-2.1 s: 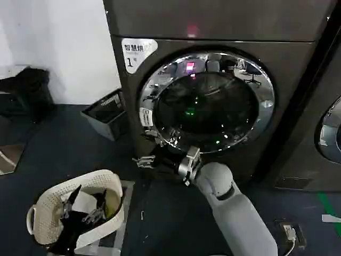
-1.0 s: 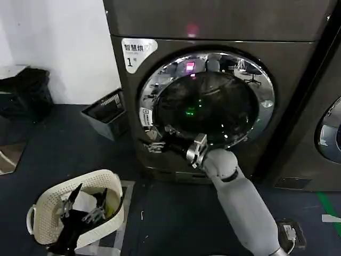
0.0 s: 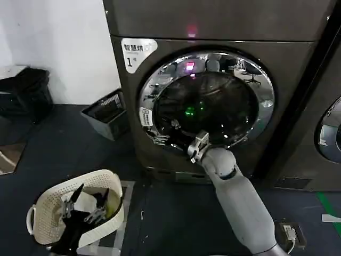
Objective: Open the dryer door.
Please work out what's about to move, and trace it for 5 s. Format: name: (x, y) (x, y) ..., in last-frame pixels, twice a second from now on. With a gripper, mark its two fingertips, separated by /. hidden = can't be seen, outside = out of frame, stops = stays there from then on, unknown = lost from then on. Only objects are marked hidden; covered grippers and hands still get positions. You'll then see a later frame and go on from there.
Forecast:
round glass dryer door with chrome rim: (207, 102) (207, 102) (207, 102) (207, 102) (207, 103) (206, 103) (206, 104) (204, 106) (202, 111) (203, 115) (205, 119)
left gripper: (84, 184)/(109, 188) (85, 184)/(110, 189) (87, 184)/(112, 189) (88, 184)/(113, 189) (88, 184)/(114, 190) (89, 184)/(114, 190) (89, 184)/(114, 189) (88, 184)/(113, 190) (84, 183)/(109, 189) (79, 180)/(104, 184) (76, 172)/(99, 176)
right gripper: (145, 131)/(162, 118) (142, 131)/(158, 119) (140, 129)/(156, 119) (137, 129)/(154, 119) (135, 129)/(152, 118) (135, 132)/(151, 120) (134, 135)/(150, 121) (134, 141)/(148, 124) (135, 152)/(147, 130) (139, 163)/(149, 138) (147, 174)/(153, 148)

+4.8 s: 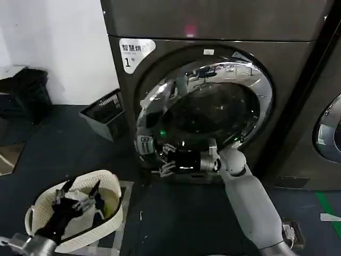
round glass dryer door with chrome rim: (205, 117) (206, 121) (207, 125) (209, 128) (212, 131) (213, 133) (214, 136) (216, 138) (218, 140) (219, 141) (220, 142)
left gripper: (76, 177)/(100, 180) (76, 165)/(98, 169) (76, 152)/(96, 158) (81, 140)/(99, 147) (92, 130)/(107, 137) (106, 127)/(120, 136) (123, 131)/(134, 141) (132, 133)/(144, 145) (142, 133)/(154, 146) (152, 134)/(164, 148) (165, 142)/(176, 159)
right gripper: (144, 171)/(151, 145) (152, 180)/(155, 152) (159, 189)/(160, 159) (167, 196)/(165, 164) (175, 200)/(172, 167) (185, 201)/(182, 170) (209, 193)/(208, 165) (231, 176)/(237, 151) (264, 164)/(272, 141) (296, 154)/(302, 133) outside

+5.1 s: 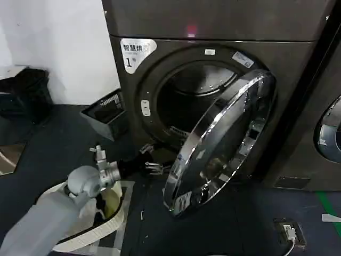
round glass dryer door with chrome rim: (220, 142) (222, 144) (224, 146) (232, 153) (256, 164) (280, 170) (292, 172) (299, 173) (308, 172) (313, 168) (318, 164)
left gripper: (168, 144)/(178, 161) (181, 147)/(189, 165) (193, 147)/(202, 165) (207, 149)/(216, 169) (222, 152)/(230, 173) (233, 153)/(241, 174) (244, 153)/(252, 175) (253, 153)/(263, 176) (263, 152)/(275, 175) (271, 150)/(285, 173) (279, 148)/(294, 171)

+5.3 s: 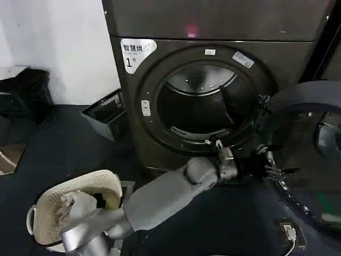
left gripper: (283, 147)/(300, 170) (282, 141)/(299, 164) (276, 138)/(294, 161) (271, 136)/(289, 159) (242, 143)/(259, 165) (213, 150)/(229, 172) (185, 158)/(198, 179) (155, 170)/(163, 191) (123, 180)/(130, 201) (89, 184)/(91, 206) (68, 184)/(66, 207)

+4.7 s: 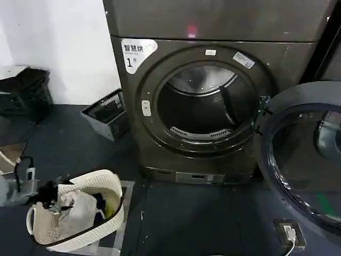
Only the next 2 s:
left gripper: (74, 184)/(74, 207) (63, 185)/(61, 207) (60, 187)/(57, 210) (61, 187)/(59, 211) (60, 189)/(56, 213)

